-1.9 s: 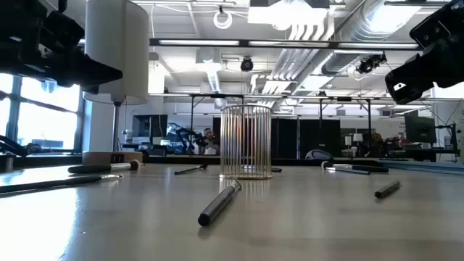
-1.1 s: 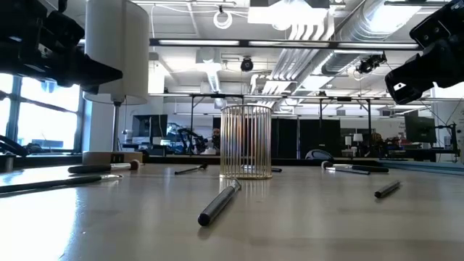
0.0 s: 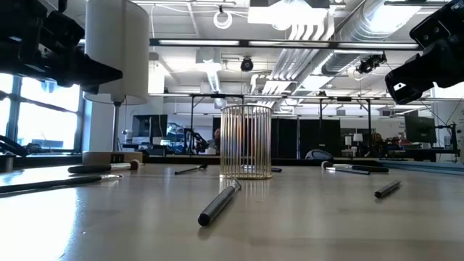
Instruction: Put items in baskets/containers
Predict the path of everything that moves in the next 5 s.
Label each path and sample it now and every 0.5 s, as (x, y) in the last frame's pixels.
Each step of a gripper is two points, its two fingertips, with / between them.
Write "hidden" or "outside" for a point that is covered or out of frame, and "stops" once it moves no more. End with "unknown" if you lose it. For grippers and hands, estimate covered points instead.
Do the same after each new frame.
large black makeup brush: (104, 167) (104, 167) (104, 167) (104, 167) (104, 167) (104, 167) (104, 167) (104, 167) (139, 137) (207, 79) (267, 34)
robot's left gripper: (121, 78)/(120, 78) (121, 78)/(120, 78) (124, 58)/(124, 58) (170, 58)/(170, 58) (162, 133)/(165, 133) (144, 152)/(156, 153) (132, 167)/(144, 170) (139, 171)/(140, 171) (170, 143)/(170, 143) (234, 21)/(234, 21) outside

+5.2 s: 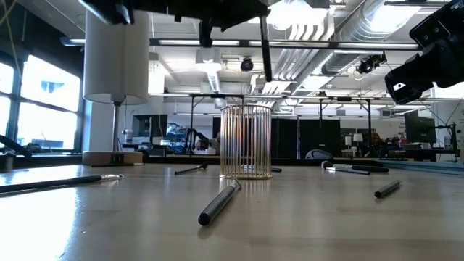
large black makeup brush: (265, 45) (251, 86) (252, 126) (248, 138) stops
robot's left gripper: (266, 9)/(266, 9) (260, 50)/(261, 50) (257, 64)/(260, 60) (265, 38)/(272, 30) (251, 14)/(259, 6) (177, 59)/(180, 58) (123, 126)/(123, 126) (135, 98)/(135, 98) (138, 95)/(138, 95) stops
robot's right gripper: (391, 75)/(391, 75) (391, 75)/(391, 75) (391, 75)/(391, 75) (391, 75)/(391, 75) (391, 75)/(391, 75) (381, 64)/(381, 64) (346, 48)/(346, 48) (297, 96)/(297, 96) (319, 145)/(324, 144) (331, 160)/(335, 159) (336, 175)/(339, 174)

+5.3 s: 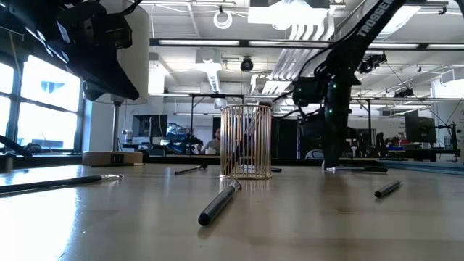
large fluffy powder brush: (355, 167) (320, 122) (285, 76) (256, 51) (251, 101) (247, 115) (244, 129) (242, 134) stops
robot's left gripper: (139, 95)/(139, 95) (142, 91)/(142, 91) (143, 91)/(143, 91) (146, 89)/(146, 89) (145, 88)/(145, 88) (150, 88)/(151, 86) (161, 71)/(167, 63) (124, 88)/(138, 84) (106, 145)/(121, 146) (111, 170)/(126, 172) (119, 176)/(133, 177)
robot's right gripper: (334, 173)/(335, 173) (333, 136)/(333, 136) (281, 23)/(281, 23) (246, 23)/(246, 23) (241, 56)/(242, 61) (270, 37)/(272, 45) (333, 109)/(336, 112) (347, 130)/(349, 131) stops

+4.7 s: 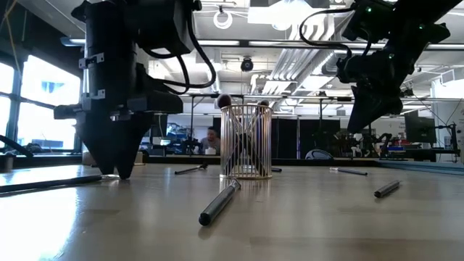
thin black makeup brush: (57, 183) (57, 183) (57, 183) (57, 183) (56, 181) (94, 146) (184, 75) (229, 39) (256, 75) (262, 112) (250, 136)
robot's left gripper: (112, 176)/(127, 178) (122, 175)/(137, 177) (120, 177)/(131, 178) (113, 179)/(123, 180) (115, 179)/(121, 180) (134, 169)/(134, 169) (196, 24)/(196, 24) (242, 2)/(242, 2) (272, 43)/(272, 43) (275, 68)/(277, 68) (268, 59)/(277, 56)

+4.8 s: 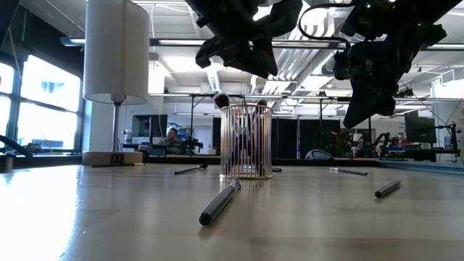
thin black makeup brush: (349, 171) (349, 171) (349, 171) (349, 171) (349, 171) (349, 171) (343, 161) (337, 150) (296, 92) (249, 53) (239, 101)
robot's left gripper: (267, 74)/(275, 72) (241, 31)/(248, 26) (171, 63)/(171, 63) (133, 71)/(133, 71) (127, 67)/(127, 67) (126, 68)/(126, 68) (126, 69)/(126, 69) (126, 69)/(126, 69) (134, 65)/(134, 65) stops
robot's right gripper: (345, 125)/(346, 126) (331, 119)/(332, 120) (305, 94)/(306, 96) (300, 95)/(300, 95) (327, 141)/(333, 141) (326, 165)/(337, 163) (332, 172)/(333, 172) (323, 141)/(323, 141) (288, 64)/(288, 64) (249, 17)/(249, 17) (233, 61)/(233, 61)

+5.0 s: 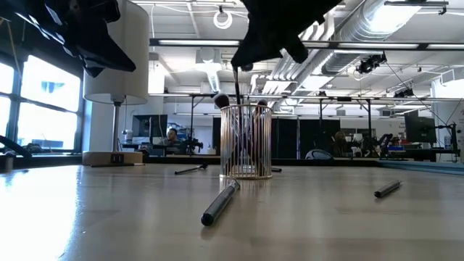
thin black makeup brush: (239, 101) (239, 121) (239, 133) stops
slim dark-tipped makeup brush: (191, 170) (191, 170) (191, 170) (191, 170) (191, 170) (191, 170) (189, 170) (175, 166) (170, 149) (210, 91) (249, 36)
robot's left gripper: (135, 66)/(135, 66) (139, 71)/(140, 64) (155, 67)/(161, 59) (187, 113)/(198, 108) (203, 146)/(215, 144) (198, 163)/(210, 164) (201, 164)/(209, 164) (197, 158)/(197, 158) (190, 146)/(191, 146) (225, 78)/(225, 78) (254, 12)/(254, 12)
robot's right gripper: (233, 61)/(233, 61) (239, 53)/(245, 59) (324, 85)/(330, 86) (346, 121)/(351, 122) (357, 121)/(360, 122) (355, 112)/(358, 114) (351, 109)/(354, 112) (339, 102)/(343, 105) (339, 102)/(344, 106) (347, 107)/(350, 110) (348, 107)/(349, 109)

